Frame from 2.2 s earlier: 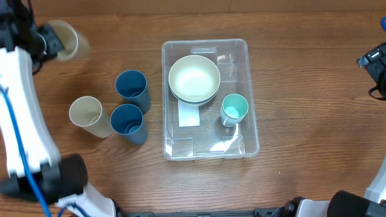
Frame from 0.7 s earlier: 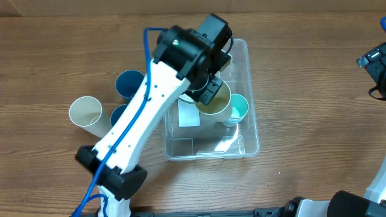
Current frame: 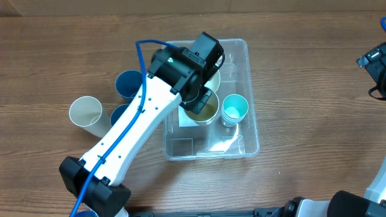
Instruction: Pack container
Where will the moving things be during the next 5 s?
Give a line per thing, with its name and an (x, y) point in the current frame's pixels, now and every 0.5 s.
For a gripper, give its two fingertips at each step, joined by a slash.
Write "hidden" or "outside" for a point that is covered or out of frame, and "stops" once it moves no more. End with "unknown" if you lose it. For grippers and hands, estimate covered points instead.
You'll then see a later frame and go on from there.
cream cup: (202, 108) (196, 124) stops
cream cup: (90, 116) (90, 116) (90, 116) (90, 116) (90, 116) (122, 107) (154, 97) (188, 101) (191, 106) (194, 119) (194, 119)
robot's left gripper: (189, 99)/(190, 99) (195, 103)/(197, 104) (190, 98)/(202, 104) (95, 70)/(118, 68) (61, 126)/(78, 114) (77, 134)/(77, 133) (87, 75)/(87, 75) (178, 95)/(178, 95) (177, 98)/(181, 99) (175, 99)/(187, 104) (172, 116)/(186, 121)

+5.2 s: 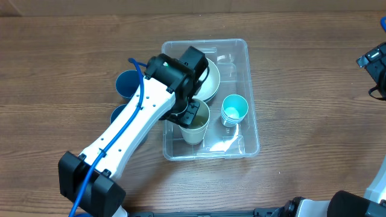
cream cup: (194, 123) (198, 130) (204, 117) (204, 112) stops
cream cup: (194, 119) (197, 125) (203, 113) (204, 108) stops
dark blue cup: (133, 91) (133, 91) (133, 91) (133, 91) (133, 91) (133, 91) (131, 89) (127, 80) (139, 78) (172, 109) (179, 122)
robot's left gripper: (173, 118)/(186, 122) (184, 122)/(186, 122) (191, 109)/(192, 110) (186, 99)/(200, 104) (177, 80)/(199, 88) (98, 75)/(119, 71) (111, 90)/(127, 88) (103, 85)/(103, 85) (131, 78)/(132, 78) (163, 113)/(163, 114) (165, 123)/(171, 124)

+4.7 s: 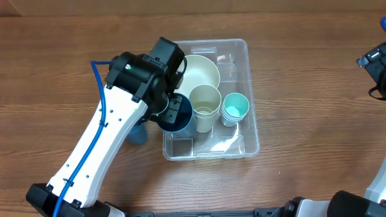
dark blue cup: (177, 116) (180, 127) (179, 125) (179, 125) (179, 125) (179, 125) (180, 125) (179, 125) (182, 125) stops
dark blue cup: (129, 124) (129, 124) (129, 124) (129, 124) (130, 126) (143, 93) (171, 113) (169, 113) (182, 121) stops
robot's left gripper: (166, 117)/(167, 117) (165, 127)/(171, 128) (147, 106)/(166, 109) (98, 116)/(118, 111) (115, 132)/(115, 132) (137, 95)/(137, 95) (154, 112)/(154, 112) (153, 112)/(153, 112) (149, 116)/(162, 117) (79, 72)/(122, 64) (59, 69)/(105, 56)

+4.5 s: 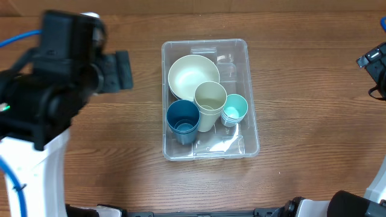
robot's left gripper: (79, 72)/(122, 64) (59, 69)/(105, 56) (59, 69)/(105, 56) (59, 69)/(105, 56) (59, 69)/(105, 56) (59, 69)/(105, 56) (58, 68)/(104, 56) (66, 69)/(111, 66) (99, 141)/(132, 140) (106, 148)/(137, 146) (106, 148)/(137, 146)
robot's right gripper: (367, 64)/outside (367, 64)/outside (300, 58)/(335, 76) (292, 102)/(326, 109) (280, 131)/(309, 138) (277, 133)/(306, 140) stops

